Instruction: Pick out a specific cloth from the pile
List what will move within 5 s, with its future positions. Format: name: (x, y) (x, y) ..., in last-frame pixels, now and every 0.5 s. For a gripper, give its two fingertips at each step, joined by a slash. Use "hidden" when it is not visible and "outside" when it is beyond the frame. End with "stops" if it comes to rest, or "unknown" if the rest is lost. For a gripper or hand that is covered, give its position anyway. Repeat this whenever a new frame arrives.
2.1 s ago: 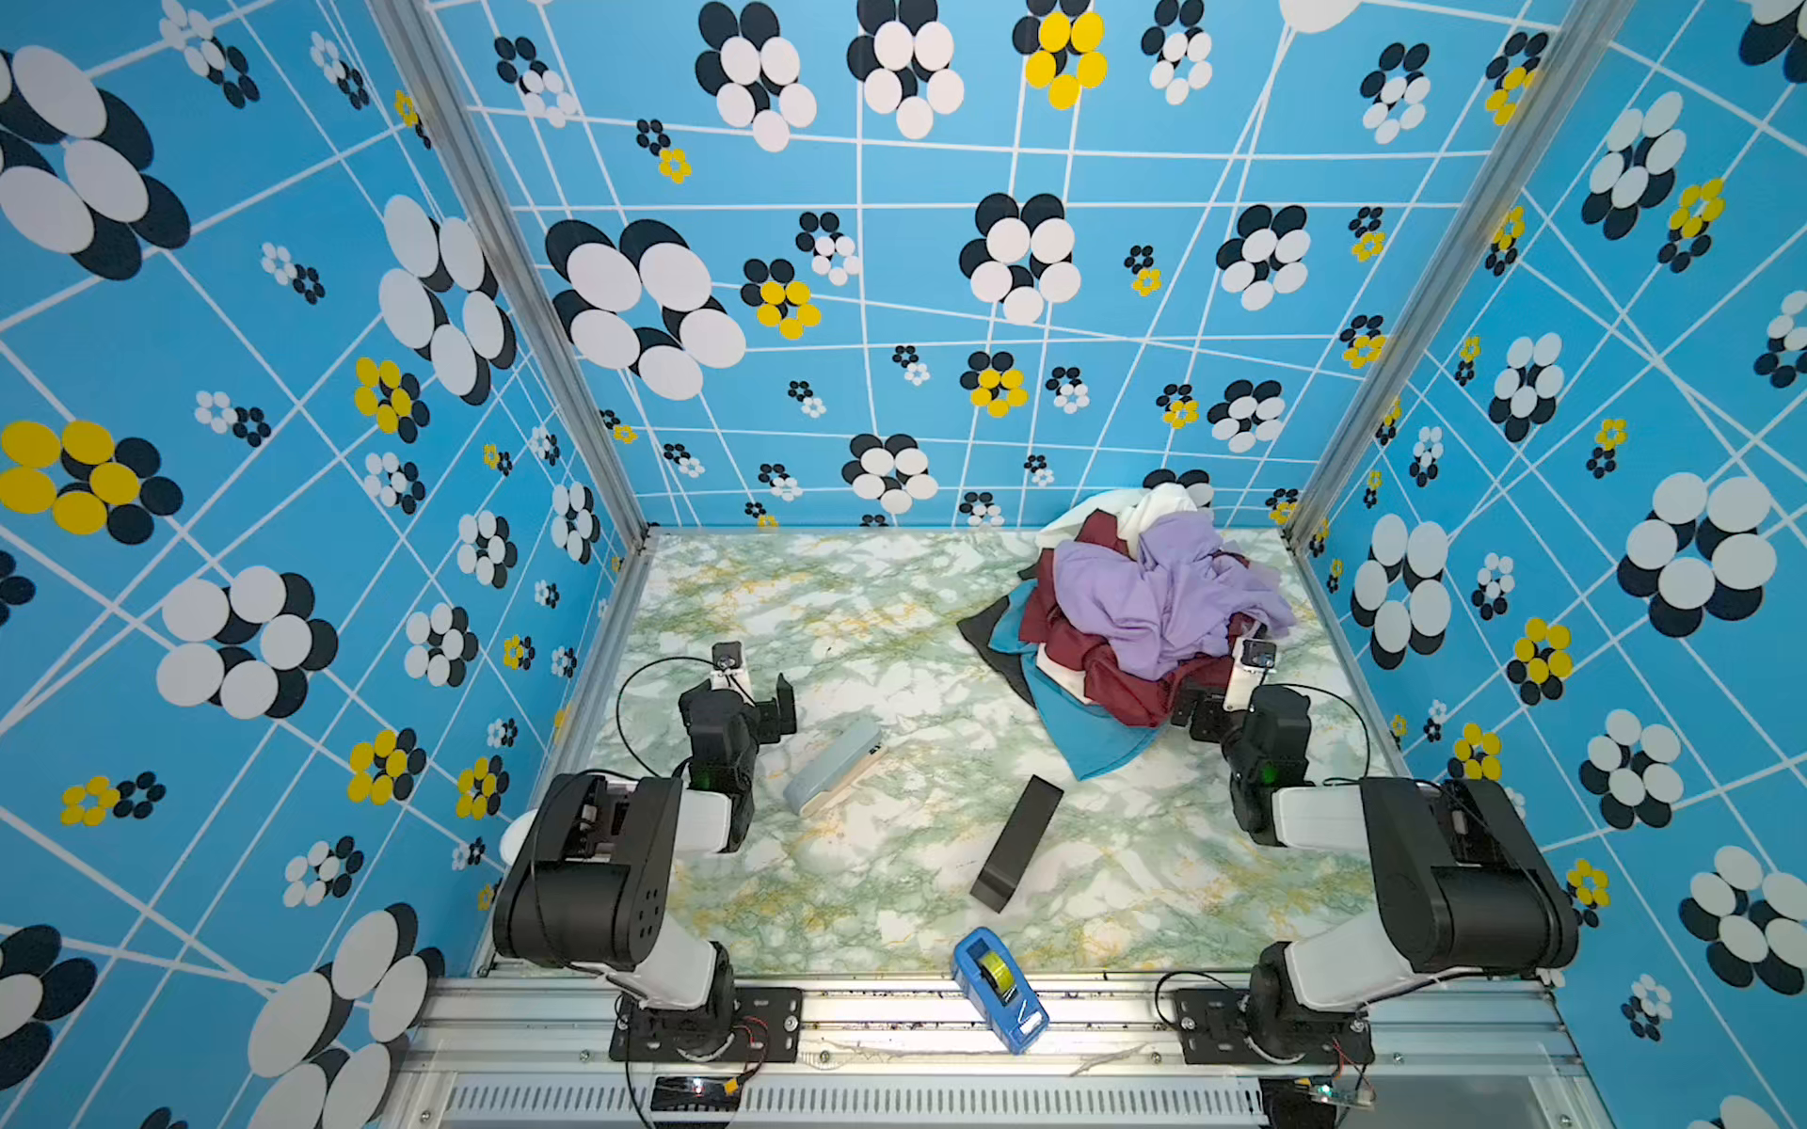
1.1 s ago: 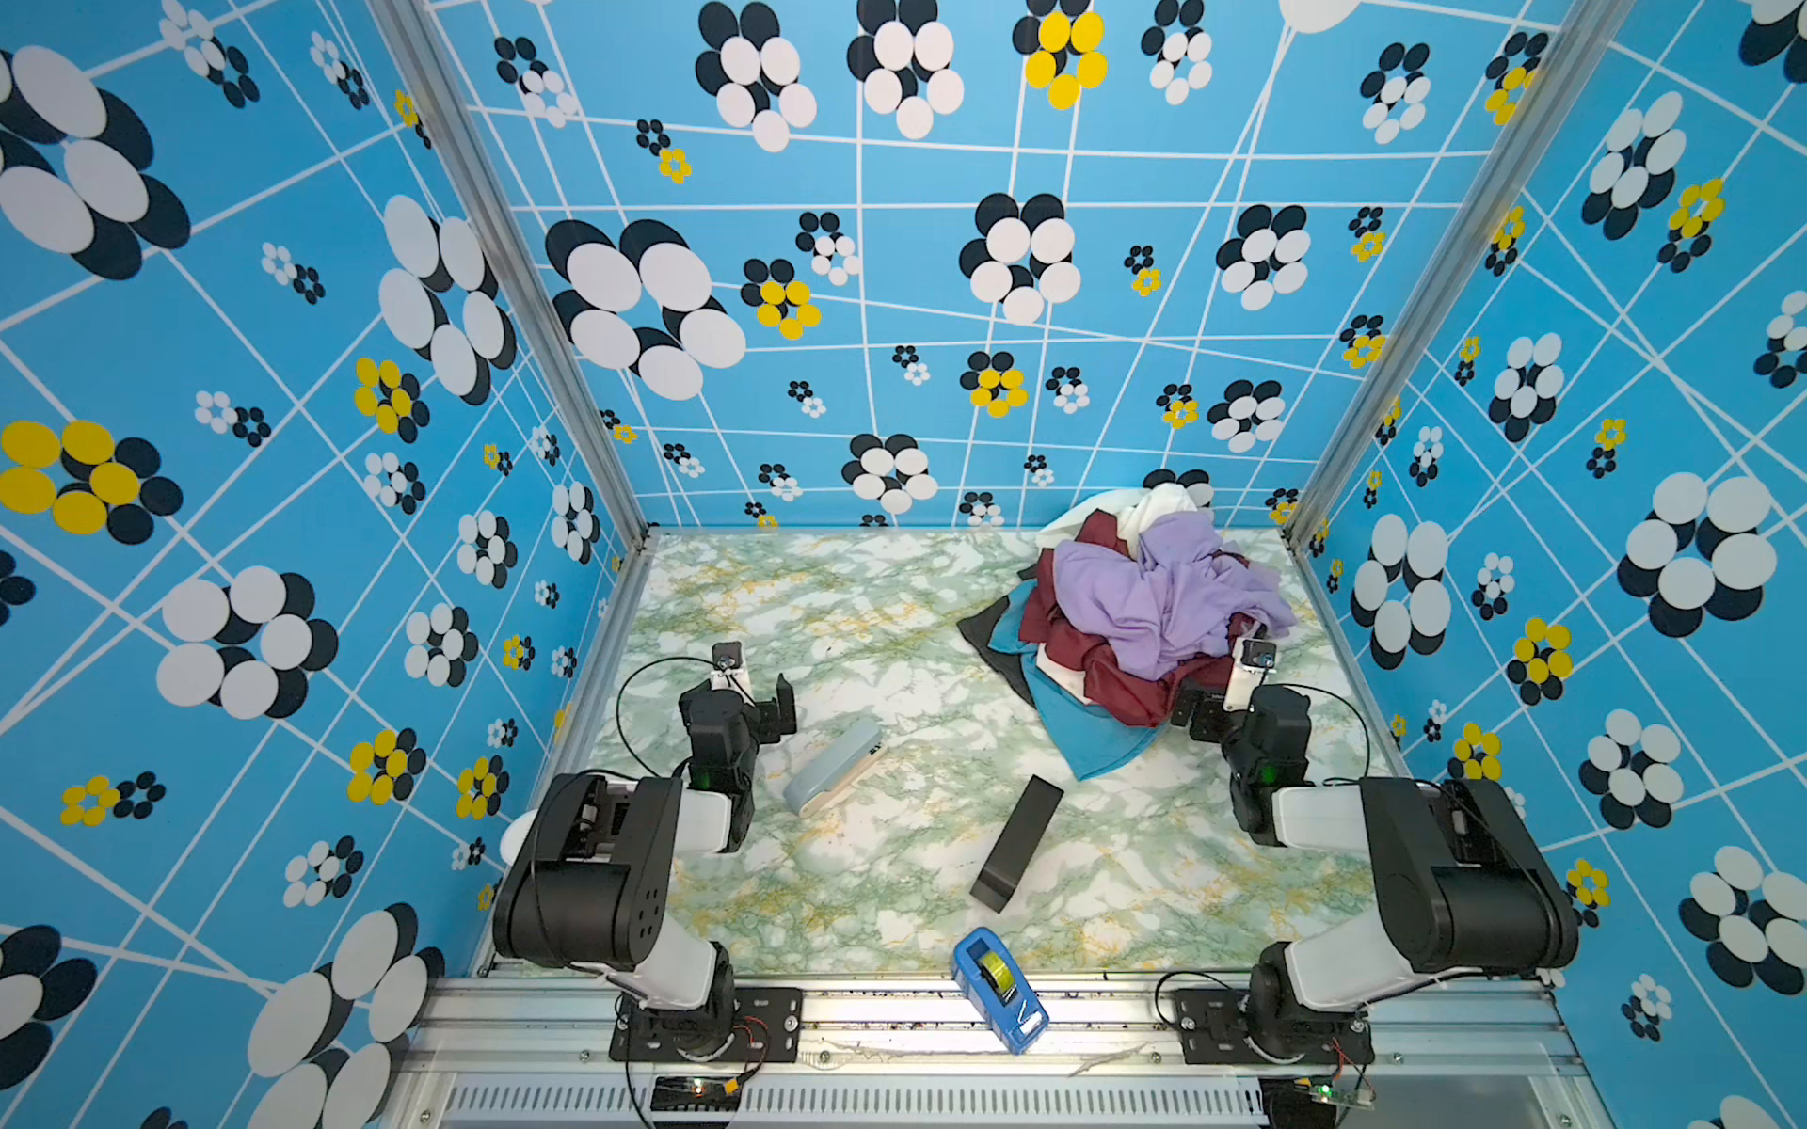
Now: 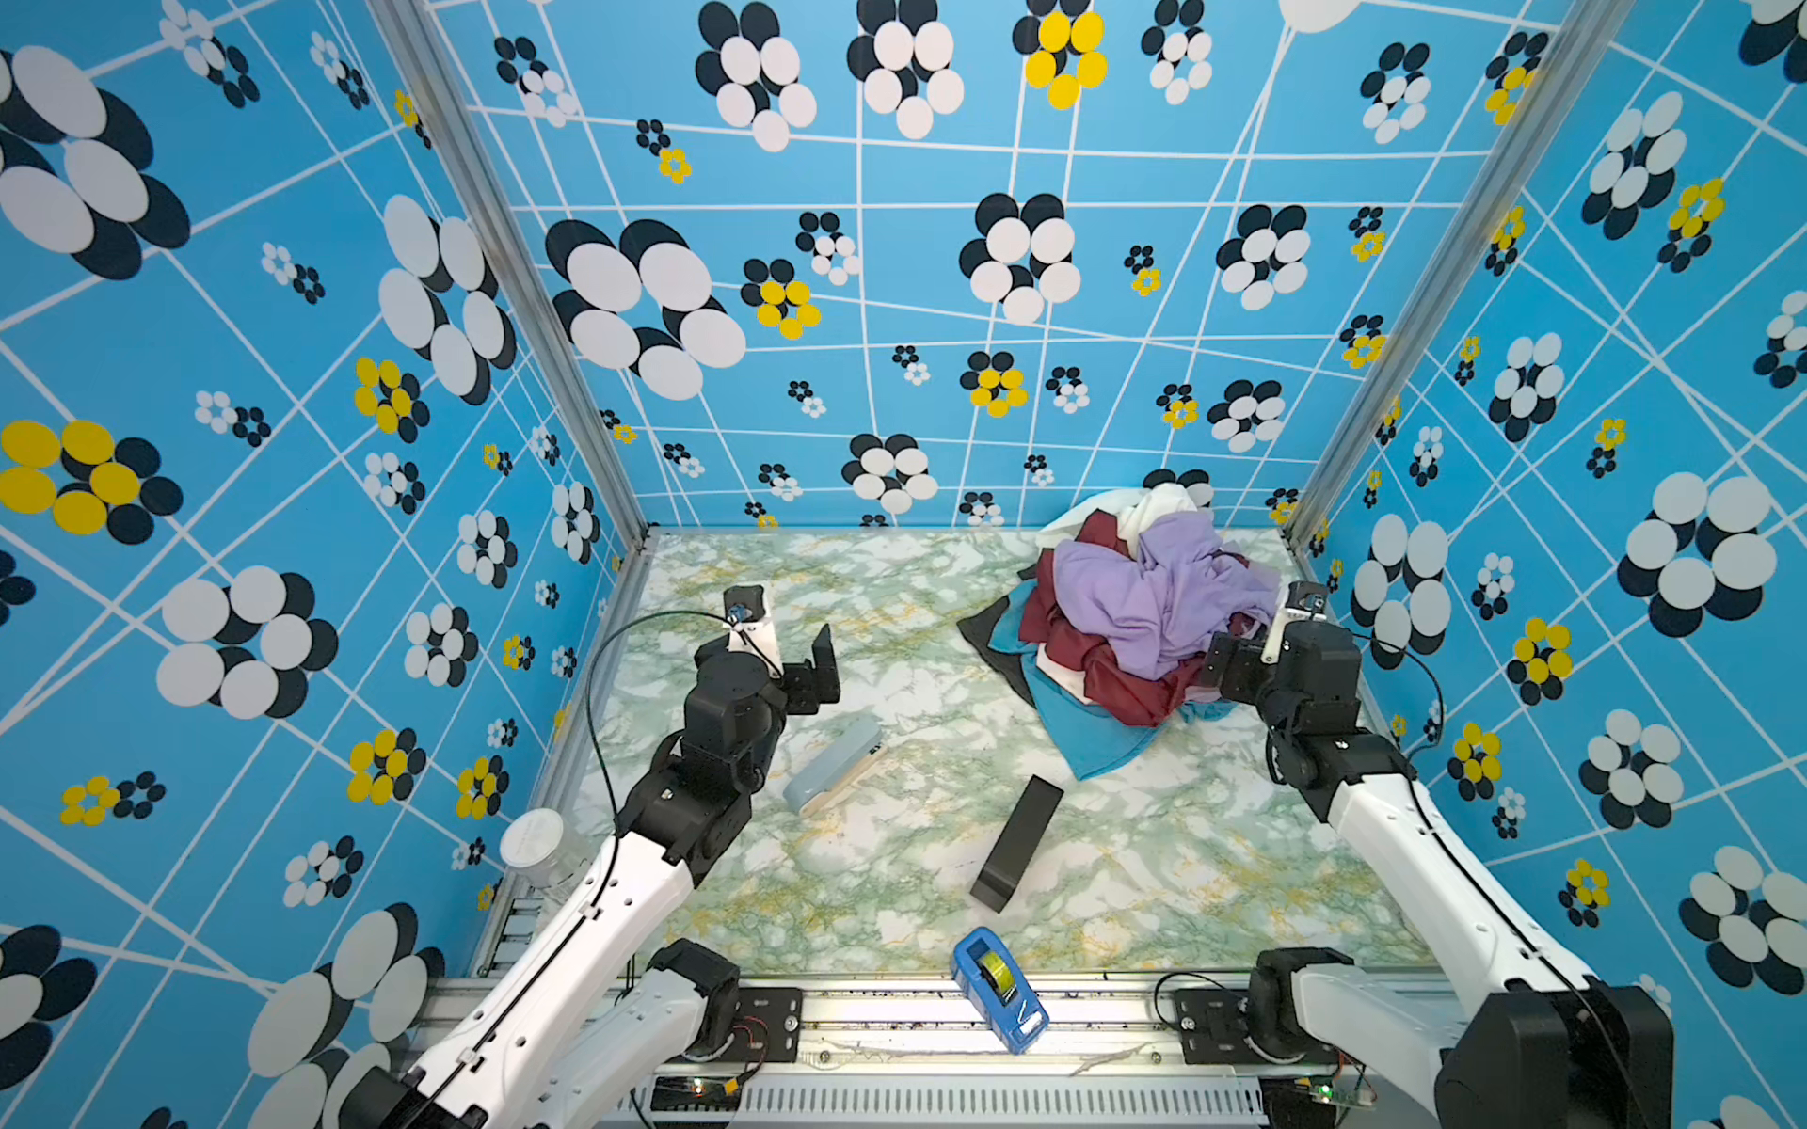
maroon cloth: (1118, 638) (1118, 638) (1118, 638) (1118, 638) (1118, 638) (1118, 638) (1118, 636) (1118, 632) (1121, 627) (1117, 611) (1112, 596)
left gripper: (720, 635)/(827, 624) (782, 674)/(875, 675) (819, 690)/(907, 699) (856, 708)/(931, 744) (858, 708)/(928, 750) (851, 707)/(922, 748) stops
right gripper: (1217, 632)/(1290, 632) (1142, 631)/(1212, 625) (1068, 657)/(1115, 635) (1038, 662)/(1075, 633) (1035, 653)/(1059, 625) (1036, 642)/(1048, 623) (1055, 633)/(1062, 625) (1094, 625)/(1102, 619) (1104, 587)/(1112, 582) (1124, 539)/(1132, 534) (1143, 491)/(1152, 486)

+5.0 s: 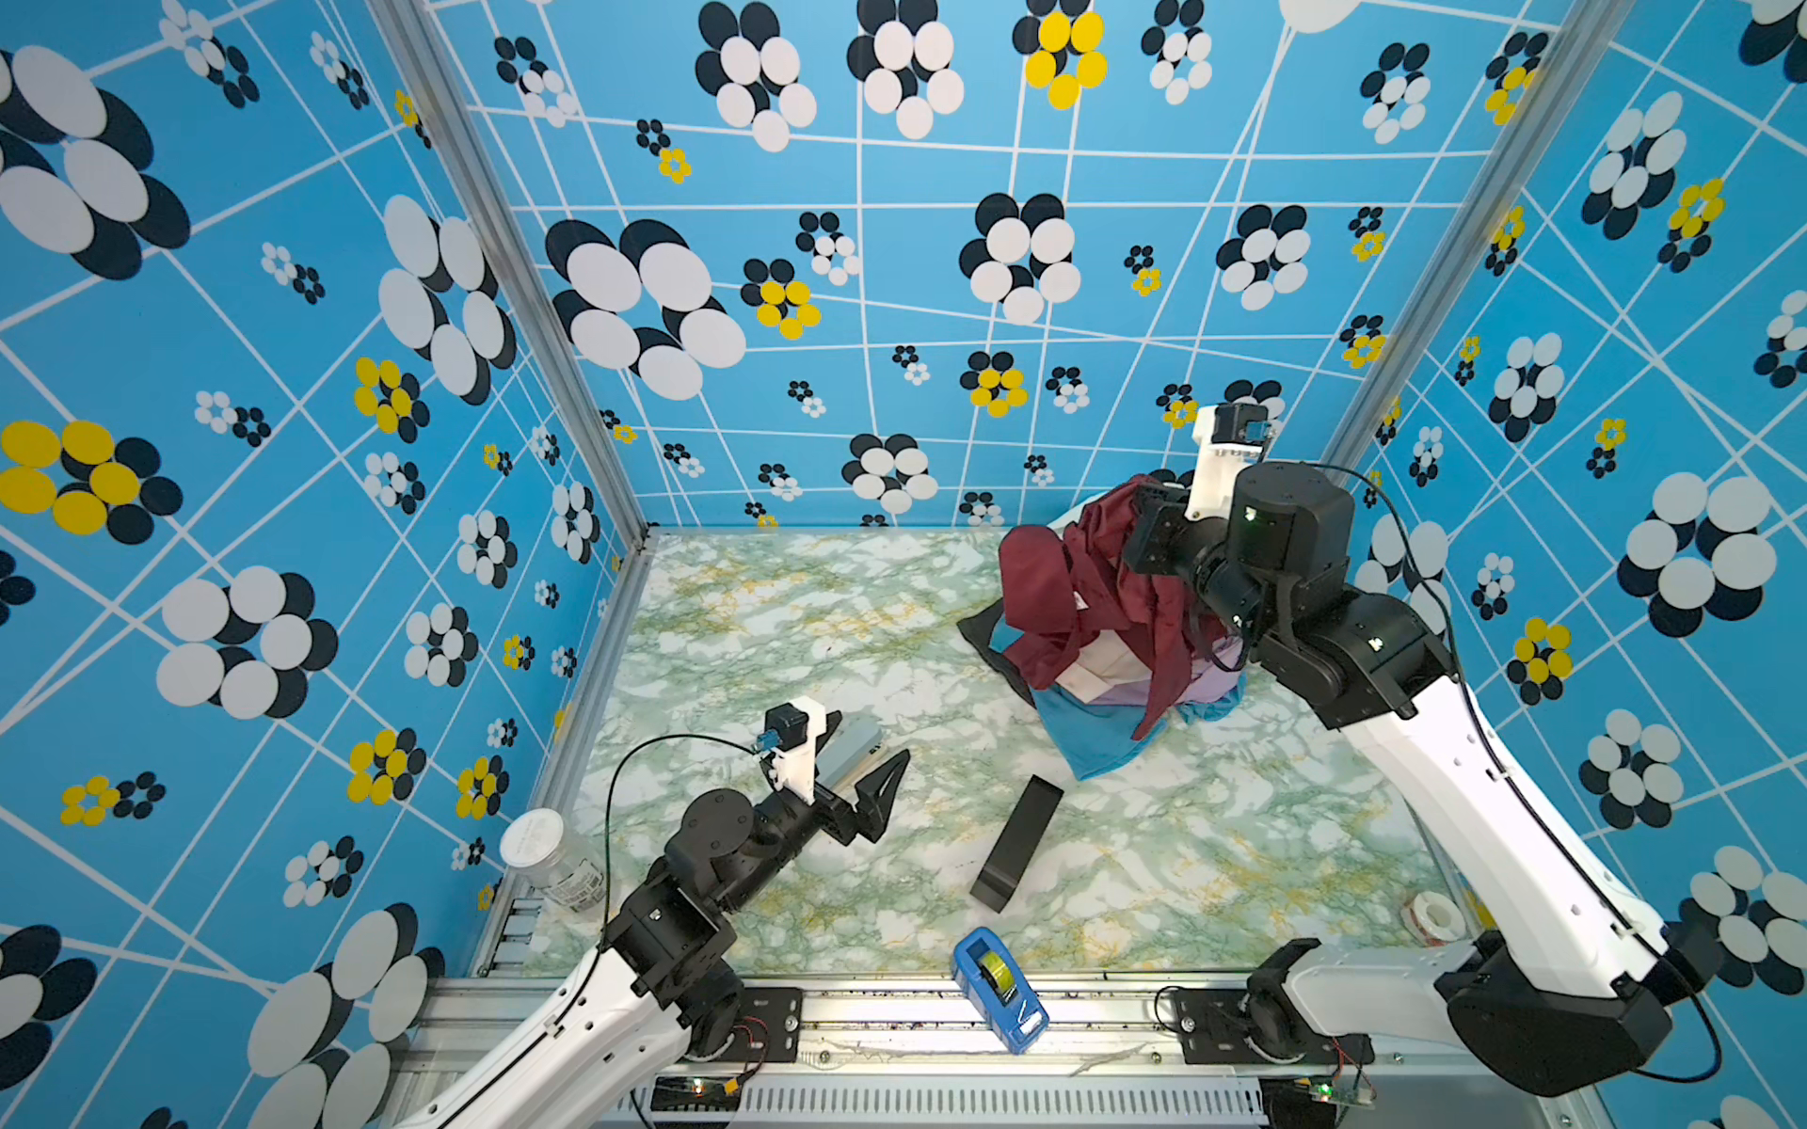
maroon cloth: (1112, 596) (1097, 590) (1073, 576) (1014, 549) (927, 532) (833, 557) (823, 600) (836, 638) (829, 658) stops
left gripper: (839, 711)/(909, 751) (836, 711)/(905, 750) (831, 711)/(901, 748) (823, 715)/(893, 751) (811, 722)/(882, 759) (801, 729)/(873, 764) (798, 732)/(871, 766) stops
right gripper: (1143, 491)/(1152, 485) (1140, 458)/(1149, 453) (1124, 412)/(1133, 405) (1054, 370)/(1061, 362) (940, 369)/(946, 360) (832, 401)/(836, 392) (802, 466)/(805, 457) (785, 536)/(788, 528) (762, 614)/(765, 602) (770, 613)/(770, 584) (835, 579)/(837, 559)

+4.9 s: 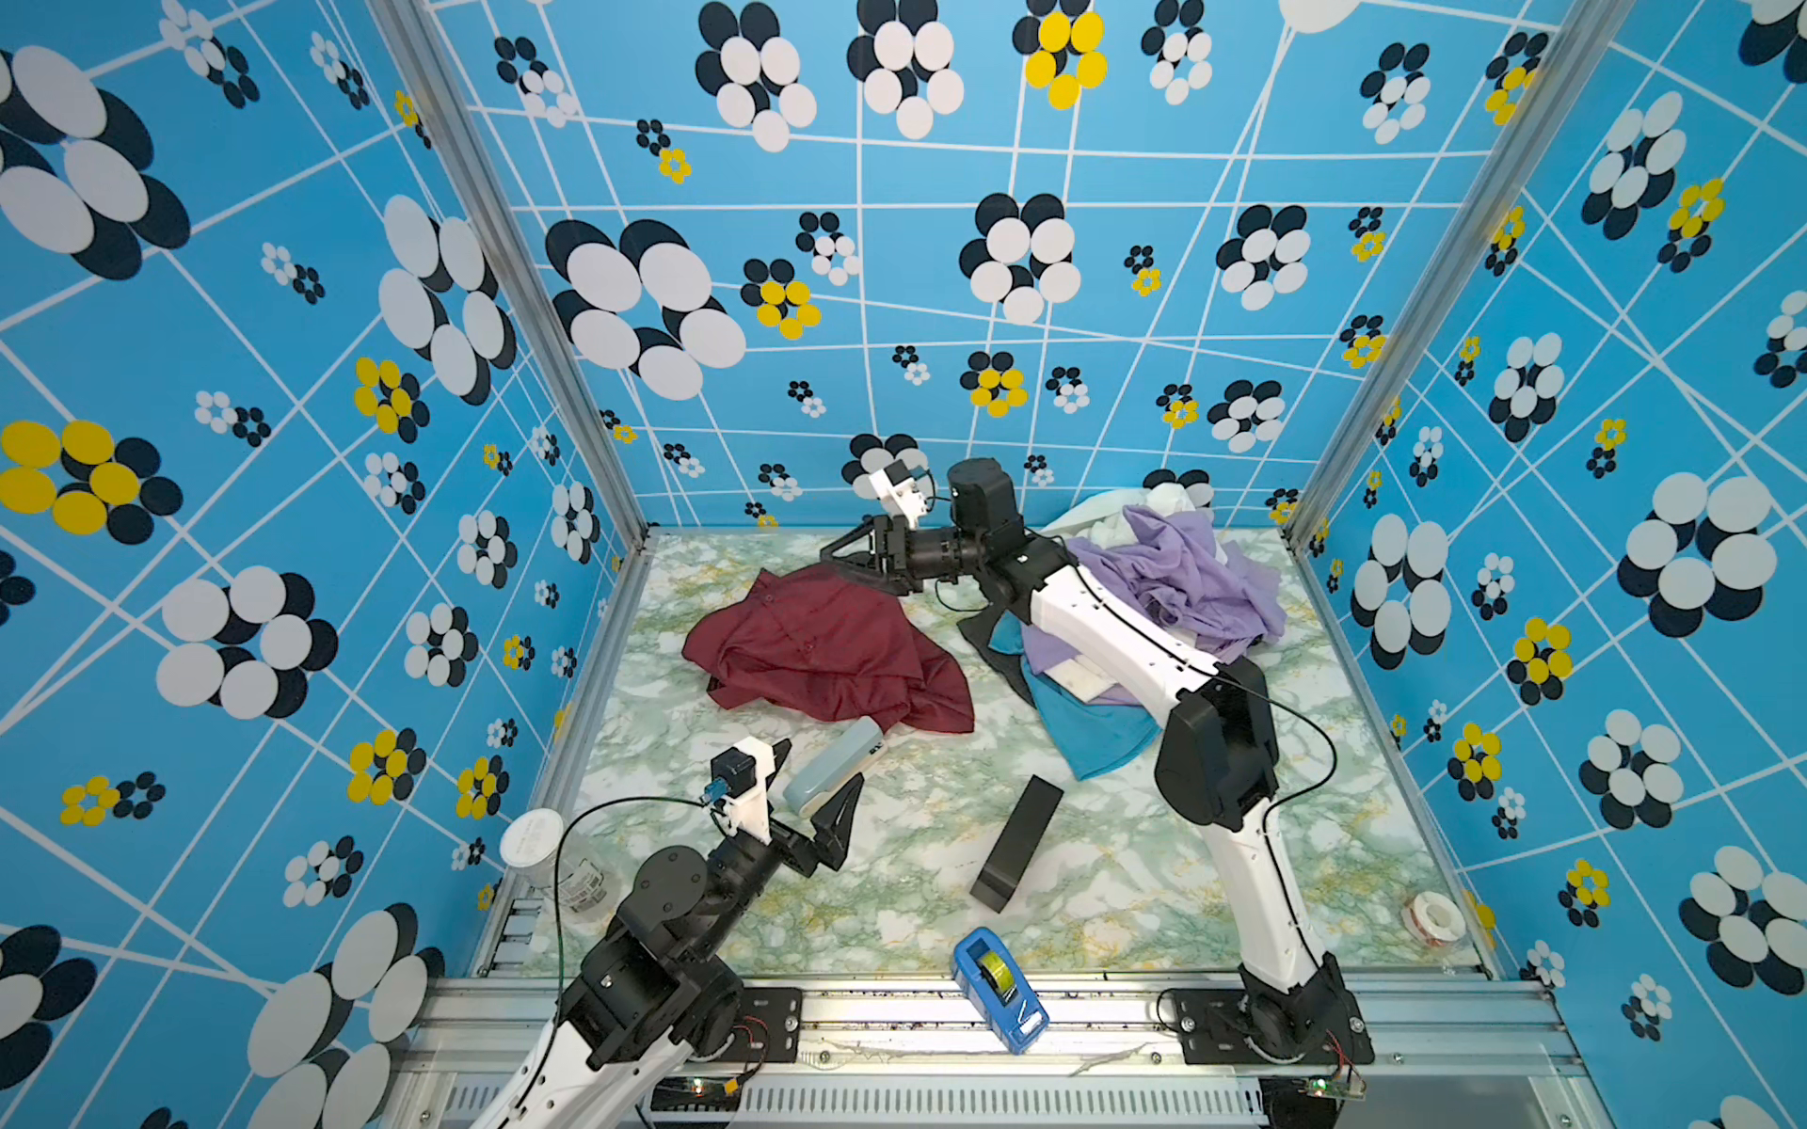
left gripper: (791, 739)/(861, 773) (791, 739)/(861, 773) (791, 739)/(861, 773) (790, 739)/(861, 773) (788, 739)/(858, 773) (786, 739)/(857, 772) (755, 728)/(835, 754) (685, 720)/(780, 714) (668, 721)/(752, 705) (684, 703)/(763, 697) (699, 693)/(772, 688)
right gripper: (822, 564)/(822, 548) (920, 672)/(935, 638) (903, 686)/(920, 652) (884, 654)/(902, 626) (853, 639)/(875, 613) (857, 646)/(876, 616) (929, 602)/(940, 588) (1142, 658)/(1217, 650) (1200, 705)/(1265, 705) (1197, 693)/(1261, 696) (1186, 685)/(1250, 687)

